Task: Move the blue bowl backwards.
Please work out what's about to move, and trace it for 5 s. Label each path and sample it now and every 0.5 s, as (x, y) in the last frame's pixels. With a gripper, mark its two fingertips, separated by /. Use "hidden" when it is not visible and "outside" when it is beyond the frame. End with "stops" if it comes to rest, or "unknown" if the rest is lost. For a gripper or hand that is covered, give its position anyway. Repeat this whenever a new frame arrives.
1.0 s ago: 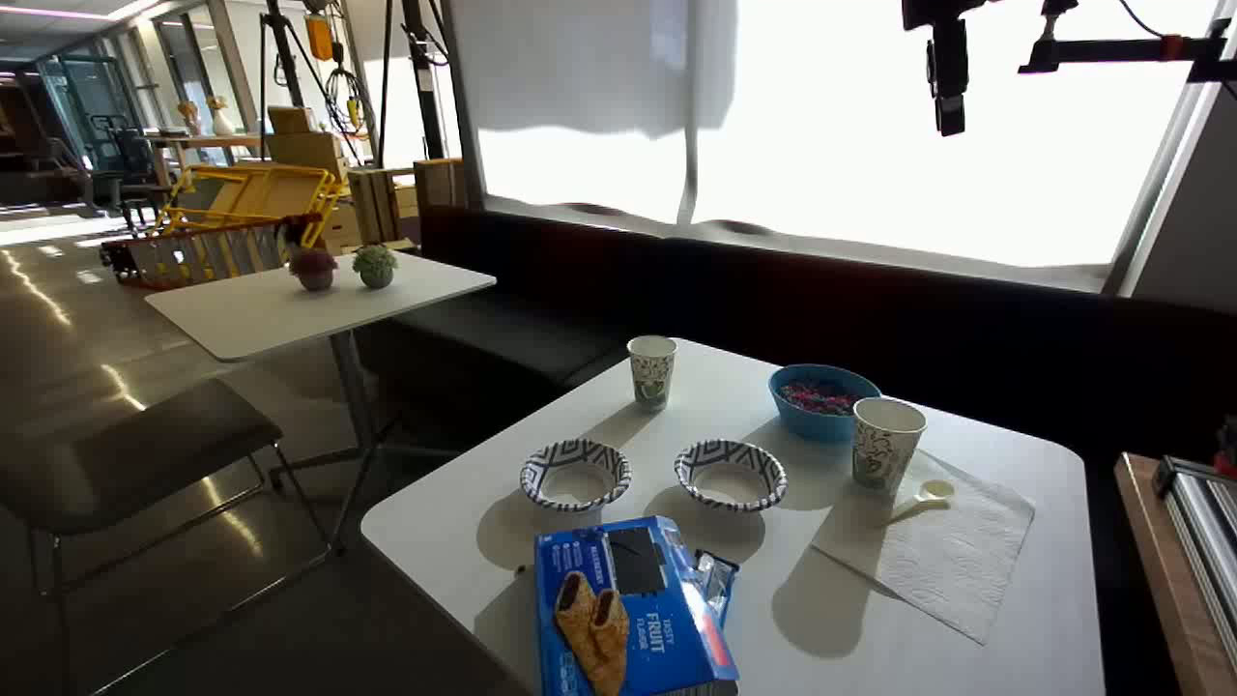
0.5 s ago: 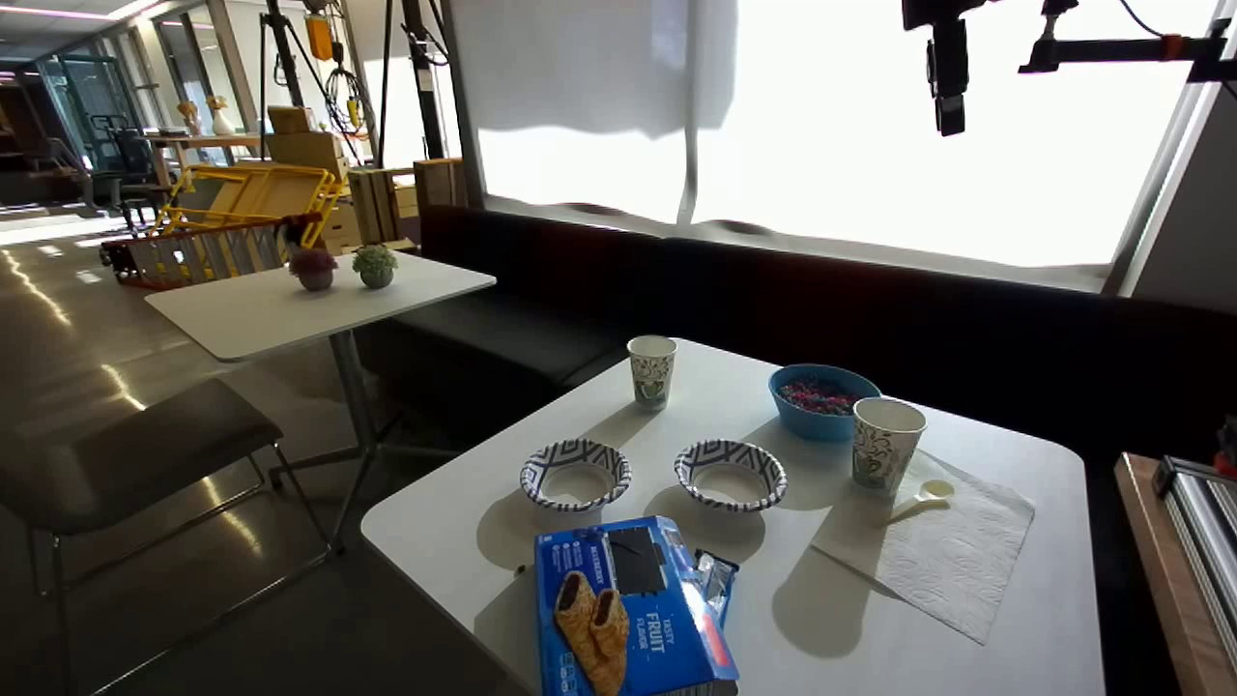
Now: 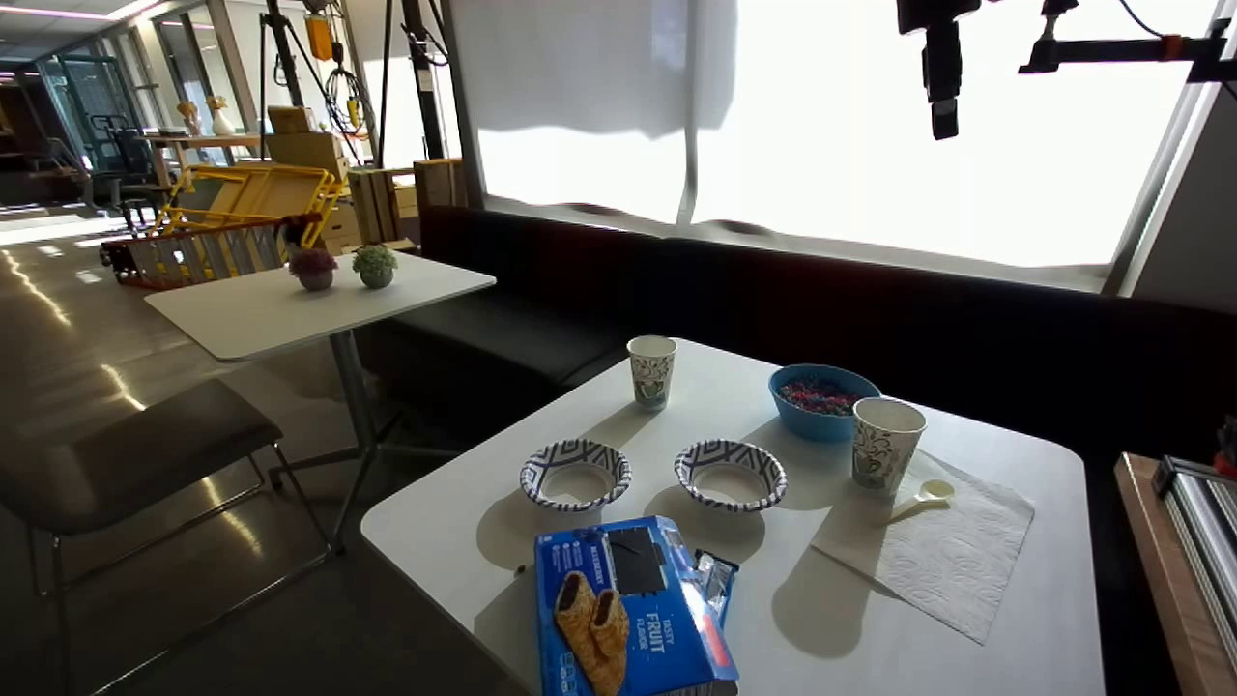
blue bowl: (823, 402) (823, 402) (823, 402) (823, 402) (823, 402) (823, 402) (823, 402) (823, 402) (818, 402) (810, 401) (799, 401)
gripper: (945, 135)/(949, 139) (866, 215)/(837, 231) (812, 272)/(767, 287) (824, 316)/(779, 340) (815, 327)/(771, 351) (782, 386)/(738, 412) (778, 373)/(735, 400) (787, 383)/(748, 406) (778, 394)/(762, 402) (772, 395)/(768, 397) (754, 401)/(751, 402)

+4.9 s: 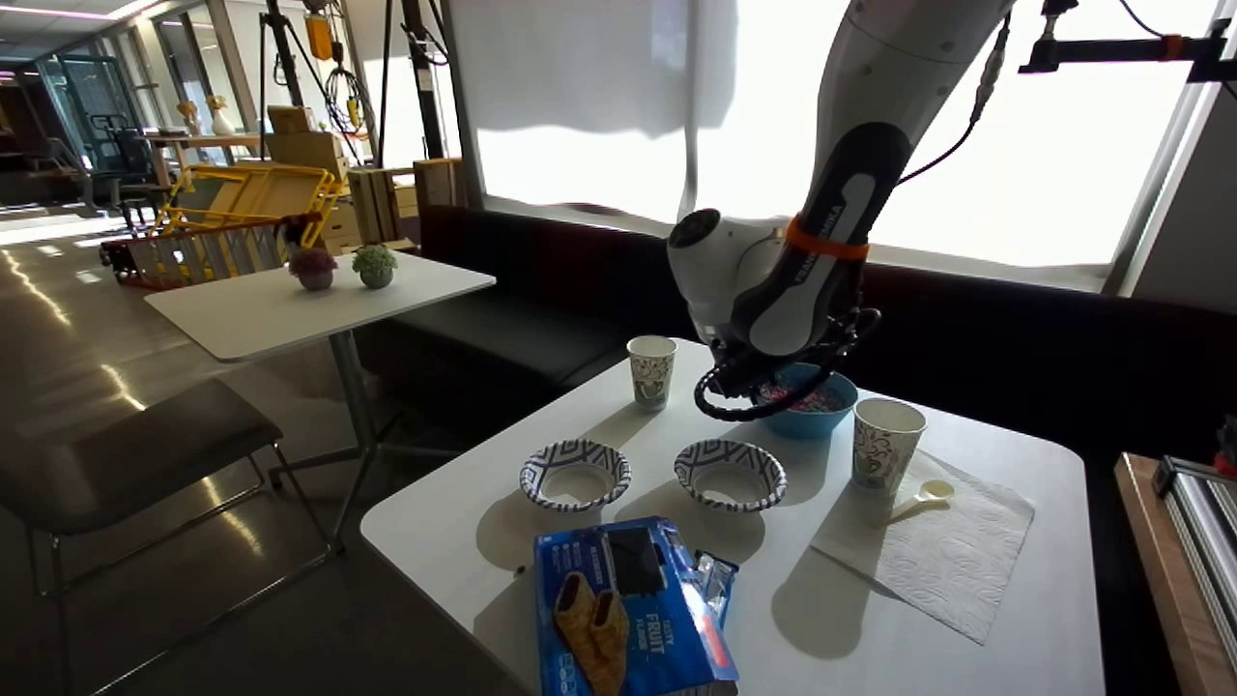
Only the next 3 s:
blue bowl: (804, 400) (763, 406) (725, 408) (704, 410) stops
gripper: (758, 399)/(755, 401) (723, 408)/(720, 409) (688, 419)/(686, 421) (673, 427)/(671, 430) (670, 409)/(660, 425) (713, 350)/(687, 389) (753, 300)/(731, 330)

